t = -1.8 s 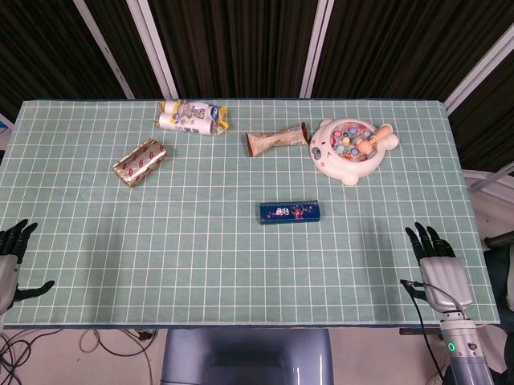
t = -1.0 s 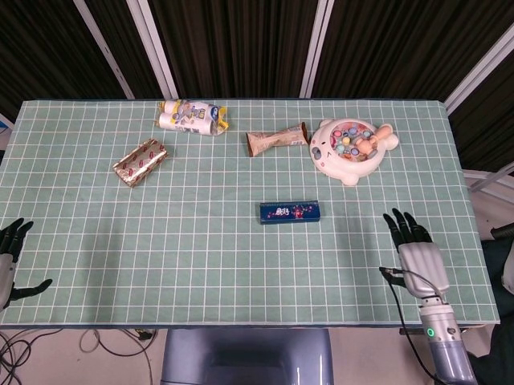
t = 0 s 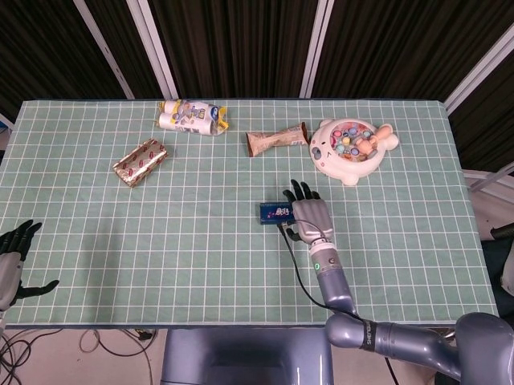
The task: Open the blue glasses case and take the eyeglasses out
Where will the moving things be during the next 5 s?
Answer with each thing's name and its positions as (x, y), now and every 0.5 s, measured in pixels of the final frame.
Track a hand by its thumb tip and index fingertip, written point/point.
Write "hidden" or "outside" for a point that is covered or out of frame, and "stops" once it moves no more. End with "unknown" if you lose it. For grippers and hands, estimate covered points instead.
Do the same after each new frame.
blue glasses case: (290, 212) (290, 212) (290, 212) (290, 212) (290, 212) (290, 210) (290, 208) (287, 201) stops
right robot hand: (288, 229)/(284, 192) (277, 225)/(273, 196) (274, 224)/(270, 198) (271, 224)/(267, 199) (271, 223)/(267, 199) (271, 221)/(267, 199) (275, 213)/(270, 193) (277, 203)/(274, 174) (279, 206)/(275, 171) (295, 219)/(288, 188) (293, 229)/(286, 205)

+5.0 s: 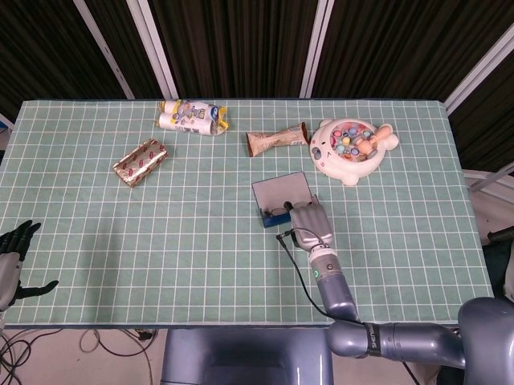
blue glasses case: (285, 199) (285, 199) (285, 199) (287, 199) (291, 202) (294, 209) (294, 219) (290, 226) (284, 230) (278, 231) (270, 232)
wire-frame eyeglasses: (290, 211) (290, 211) (290, 211) (291, 211) (292, 213) (289, 218) (283, 223) (277, 226) (272, 227) (268, 225) (264, 221)
right robot hand: (293, 229)/(286, 205) (304, 227)/(299, 204) (313, 225)/(311, 203) (318, 225)/(316, 204) (319, 231)/(318, 211) (312, 248)/(309, 228) (297, 259)/(292, 240) (281, 264)/(276, 245) (268, 260)/(264, 241) (261, 252)/(257, 234) (253, 241)/(249, 226)

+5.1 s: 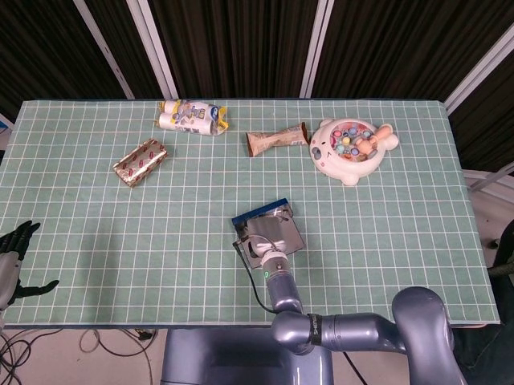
blue glasses case: (268, 233) (261, 227) (259, 225) (259, 225) (259, 225) (259, 225) (259, 225) (259, 225) (259, 226) (260, 226) (269, 226)
wire-frame eyeglasses: (263, 220) (262, 213) (262, 212) (262, 212) (262, 212) (262, 212) (262, 212) (262, 212) (262, 212) (262, 213) (270, 212)
right robot hand: (251, 239)/(247, 224) (248, 225)/(244, 210) (251, 223)/(248, 206) (263, 221)/(262, 197) (265, 215)/(265, 195) (263, 210)/(264, 193) (262, 207)/(263, 193) (262, 206)/(263, 194) (263, 206)/(263, 195) (263, 206)/(264, 196) (272, 206)/(272, 194)

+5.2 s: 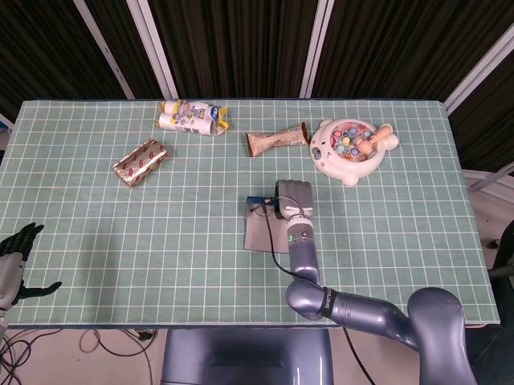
blue glasses case: (275, 225) (286, 221) (289, 219) (289, 215) (292, 214) (295, 212) stops
wire-frame eyeglasses: (275, 211) (285, 208) (288, 207) (288, 214) (290, 235) (292, 246) stops
right robot hand: (277, 205)/(278, 192) (288, 202)/(287, 188) (291, 202)/(290, 187) (292, 199)/(290, 184) (294, 199)/(292, 183) (299, 202)/(297, 180) (304, 212)/(302, 185) (308, 240)/(306, 221) (300, 244)/(299, 229) (296, 246)/(295, 232) (296, 247)/(294, 233)

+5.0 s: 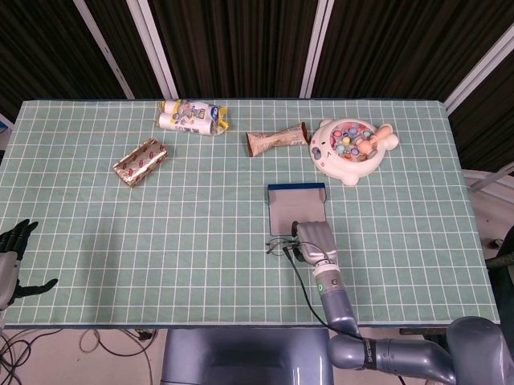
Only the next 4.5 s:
wire-frame eyeglasses: (292, 246) (292, 246) (293, 245) (295, 245) (292, 246) (284, 249) (267, 254) (259, 261) (259, 269) (259, 269)
right robot hand: (296, 247)/(294, 233) (296, 247)/(295, 235) (297, 246)/(297, 236) (299, 246)/(297, 237) (296, 247)/(295, 239) (288, 249)/(286, 241) (271, 255)/(270, 246) (263, 261)/(261, 253) (261, 269)/(260, 259) (267, 265)/(263, 239)

